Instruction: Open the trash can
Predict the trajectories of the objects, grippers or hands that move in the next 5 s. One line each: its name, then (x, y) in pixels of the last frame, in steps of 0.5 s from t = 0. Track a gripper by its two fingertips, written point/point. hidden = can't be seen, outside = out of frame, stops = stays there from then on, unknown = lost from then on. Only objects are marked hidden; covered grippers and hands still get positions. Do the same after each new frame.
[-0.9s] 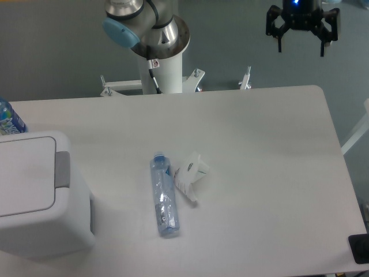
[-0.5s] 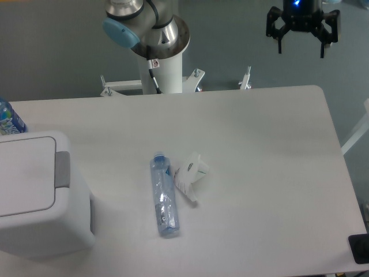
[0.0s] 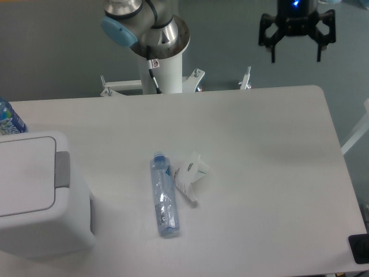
black two-finger gripper: (273, 62)/(318, 61) (232, 98)/(280, 93) (185, 130)/(233, 126) (140, 157)/(190, 154) (101, 178)/(151, 176) (82, 178)/(132, 178) (70, 177)/(121, 178) (65, 176)/(115, 177) stops

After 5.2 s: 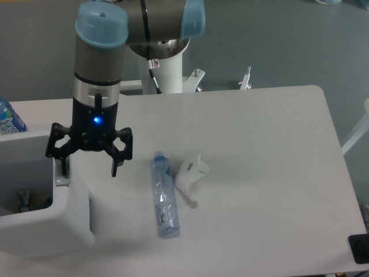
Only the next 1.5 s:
black two-finger gripper: (64, 175)/(114, 177) (103, 169)/(153, 166) (199, 130)/(248, 121) (258, 92)/(305, 80)

